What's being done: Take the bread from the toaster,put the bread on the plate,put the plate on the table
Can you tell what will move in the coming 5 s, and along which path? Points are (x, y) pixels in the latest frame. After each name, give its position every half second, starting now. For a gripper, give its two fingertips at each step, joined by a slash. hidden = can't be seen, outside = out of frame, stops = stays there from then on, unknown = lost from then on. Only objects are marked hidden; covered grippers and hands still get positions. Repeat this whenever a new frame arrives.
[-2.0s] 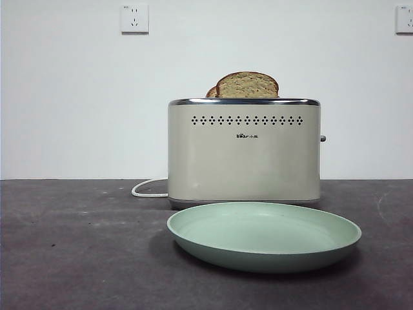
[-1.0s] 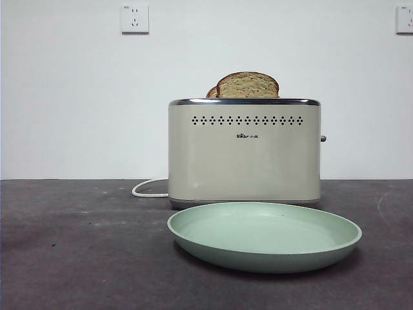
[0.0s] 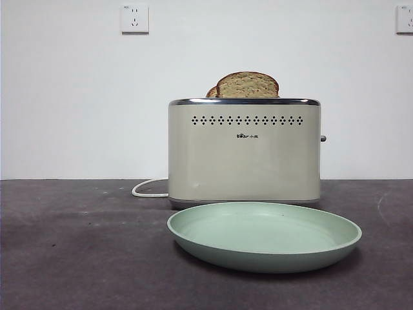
slice of bread: (247, 106) (247, 106) (247, 106) (247, 106) (247, 106) (247, 106) (247, 106) (242, 87) (222, 42) (152, 5) (70, 8)
left gripper: outside outside (149, 29)/(182, 0) (190, 54)/(224, 30) (217, 79)/(251, 66) (224, 83)/(241, 79) (228, 85)/(235, 84) (223, 65)/(226, 66) outside outside outside

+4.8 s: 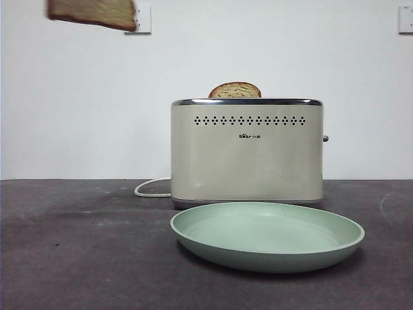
slice of bread: (92, 0) (43, 18) (20, 24) (16, 26) (16, 28) (16, 29) (14, 32) (16, 31) (31, 17) (87, 12) (137, 74)
pale green plate: (264, 236) (264, 236) (264, 236) (264, 236) (264, 236) (262, 236) (264, 240) (249, 177) (221, 141) (203, 142) (198, 146)
right gripper: outside (361, 29)/(412, 61) (339, 97)/(397, 131) (313, 173)/(373, 206) (312, 206)/(357, 226) (325, 224)/(343, 229) (332, 228)/(338, 230) (319, 164)/(324, 165) (298, 125)/(302, 127) (285, 122)/(289, 124) (282, 123)/(286, 125)

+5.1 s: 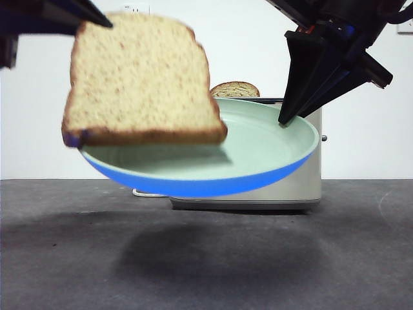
slice of bread: (143, 83) (158, 136) (172, 184) (172, 177) (158, 172) (151, 210) (151, 228) stops
pale green plate: (197, 147) (188, 167) (184, 187) (182, 181) (172, 179) (165, 216) (166, 234) stops
left gripper: (103, 34)/(112, 25) (121, 95)/(138, 76) (131, 148)/(164, 110) (107, 67)/(147, 20) outside outside outside outside outside outside outside
right gripper: (282, 123)/(286, 125) (274, 132)/(278, 134) (269, 139)/(273, 141) (271, 141)/(275, 142) (259, 148)/(264, 149) (248, 196)/(253, 198) (237, 214)/(261, 223) (231, 152)/(292, 179) outside outside outside

